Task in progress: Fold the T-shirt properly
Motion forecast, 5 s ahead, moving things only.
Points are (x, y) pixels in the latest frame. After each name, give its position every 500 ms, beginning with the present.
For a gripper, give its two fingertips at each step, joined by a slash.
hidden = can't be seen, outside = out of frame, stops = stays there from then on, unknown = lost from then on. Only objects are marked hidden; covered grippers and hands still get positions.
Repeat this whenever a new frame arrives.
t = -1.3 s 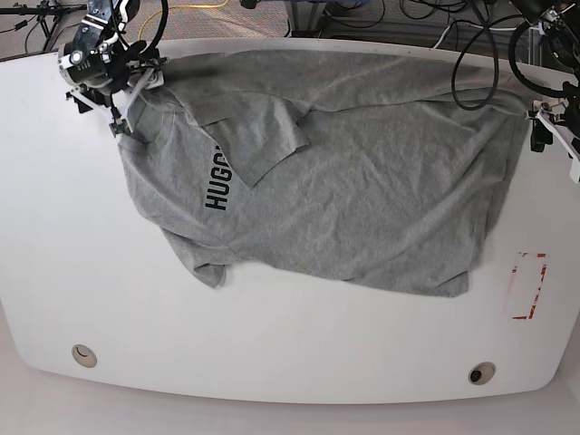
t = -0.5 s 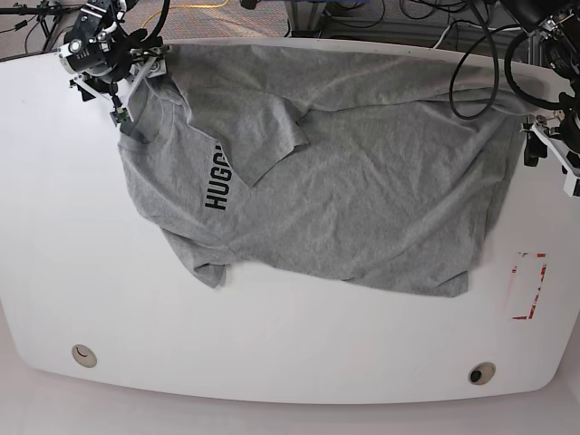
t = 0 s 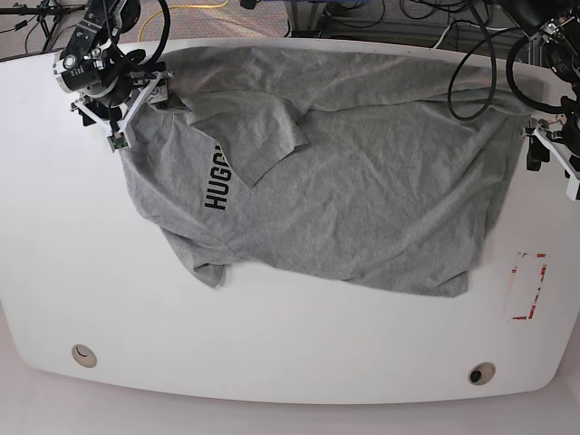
grey T-shirt: (324, 161) (324, 161) (324, 161) (324, 161) (324, 161) (324, 161) (324, 160) (324, 160) (324, 160) (324, 156) (327, 222)
robot's left gripper: (564, 183)/(532, 176) (565, 186)/(532, 180) (566, 192)/(534, 185) (566, 192)/(534, 185) (557, 208)/(524, 201) (546, 250)/(518, 258) (504, 264)/(477, 274) (473, 265)/(445, 273) (441, 267)/(433, 268) (450, 262)/(450, 262) (499, 274)/(499, 274)
robot's right gripper: (160, 114)/(121, 123) (159, 167)/(120, 174) (151, 218)/(116, 221) (151, 207)/(120, 206) (180, 211)/(154, 212) (165, 207)/(163, 207) (166, 207)/(164, 207) (166, 207)/(164, 207) (166, 207)/(164, 207) (160, 204)/(158, 205) (143, 223)/(141, 224)

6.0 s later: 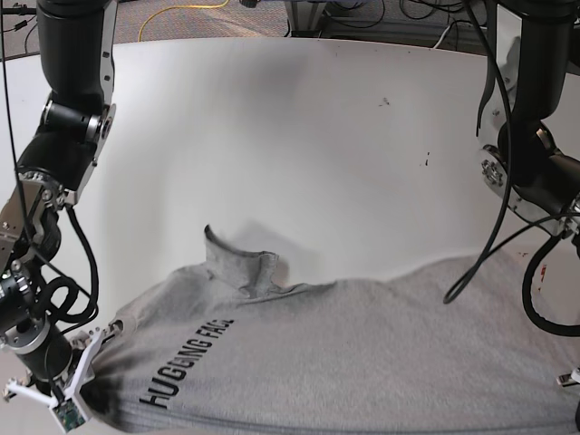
grey T-shirt: (333, 355) (321, 399) (312, 352) (315, 261) (313, 208) (312, 187) (311, 171) (310, 160) stops
robot's left gripper: outside outside (576, 401)/(575, 401) (547, 271)/(546, 271) (532, 178)/(531, 178) (530, 157)/(529, 157) (539, 147)/(520, 146) (544, 148)/(510, 144) (548, 174)/(514, 171) (542, 181)/(508, 179) (532, 186)/(497, 182)
robot's right gripper: (92, 410)/(89, 412) outside (57, 389)/(54, 390) (106, 231)/(103, 232) (126, 158)/(124, 159) (131, 123)/(129, 124) (137, 98)/(126, 103) (162, 84)/(116, 103) (182, 105)/(137, 123) (195, 146)/(146, 161) (207, 143)/(163, 158)

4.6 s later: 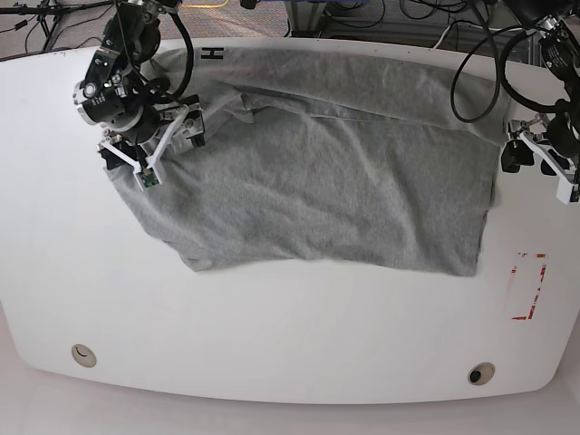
grey T-shirt: (310, 159) (310, 159) (310, 159) (310, 161) (310, 163) (310, 163) (310, 162) (307, 161) (299, 157) (294, 155) (294, 154)
robot's left gripper: (541, 181)/(507, 178) (532, 186)/(498, 182) (532, 186)/(497, 182) (532, 186)/(497, 182) (531, 186)/(497, 181) (527, 180)/(493, 175) (483, 130)/(452, 125) (469, 116)/(441, 110) (468, 116)/(441, 106) (464, 109)/(436, 99) (468, 101)/(441, 90)
robot's right gripper: (198, 149)/(149, 164) (207, 141)/(167, 154) (195, 148)/(188, 150) (185, 154)/(184, 154) (184, 173)/(183, 173) (202, 160)/(163, 173) (199, 94)/(161, 108) (157, 91)/(122, 100) (131, 88)/(97, 100) (136, 86)/(102, 96) (139, 79)/(106, 89)

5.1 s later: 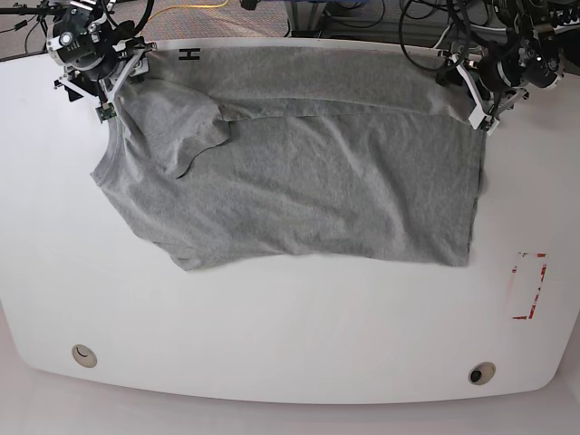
robot's left gripper: (467, 100)/(441, 88) (486, 139)/(457, 125) (502, 221)/(471, 209) (519, 225)/(488, 214) (522, 242)/(492, 234) (503, 248)/(470, 244) (490, 246)/(458, 251) (470, 258)/(438, 264) (430, 258)/(429, 258) (445, 257)/(443, 257) (462, 276)/(460, 276)
robot's right gripper: (136, 85)/(102, 96) (128, 161)/(92, 169) (118, 234)/(86, 236) (141, 233)/(112, 234) (161, 233)/(133, 232) (151, 232)/(150, 232) (152, 232)/(150, 232) (152, 232)/(150, 232) (150, 232)/(148, 232) (133, 240)/(132, 240) (117, 247)/(115, 247)

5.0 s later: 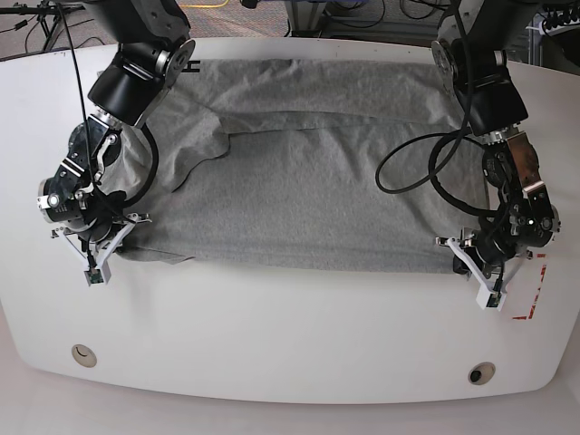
grey T-shirt: (297, 164) (299, 159) (298, 138) (297, 123) stops
robot's left gripper: (462, 276)/(460, 276) (474, 254)/(473, 254) (474, 191)/(473, 191) (475, 157)/(473, 156) (498, 165)/(467, 147) (502, 176)/(472, 159) (507, 177)/(477, 159) (509, 178)/(480, 160) (509, 178)/(479, 160) (506, 171)/(477, 153) (506, 171)/(477, 153)
robot's right gripper: (117, 247)/(115, 247) (115, 228)/(113, 228) (121, 178)/(120, 179) (130, 158)/(122, 161) (167, 159)/(115, 176) (198, 187)/(152, 199) (216, 193)/(173, 201) (197, 197)/(195, 197) (200, 194)/(199, 195) (217, 132)/(216, 132) (241, 91)/(210, 116)

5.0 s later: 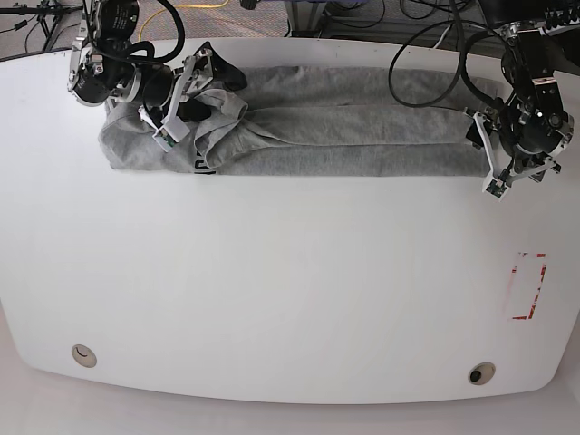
robot's left gripper: (506, 171)/(477, 153) (505, 170)/(476, 152) (505, 170)/(476, 152) (505, 170)/(476, 153) (505, 162)/(476, 144) (497, 152)/(467, 136) (514, 164)/(483, 148) (515, 167)/(485, 152) (511, 169)/(480, 154) (524, 163)/(492, 154) (491, 160)/(460, 147)
robot's right gripper: (241, 91)/(210, 116) (213, 130)/(179, 146) (273, 106)/(243, 127) (295, 82)/(269, 113) (243, 89)/(217, 121) (226, 124)/(196, 151) (264, 85)/(237, 114) (254, 80)/(228, 113) (201, 132)/(169, 158) (177, 128)/(167, 135) (182, 120)/(172, 125)

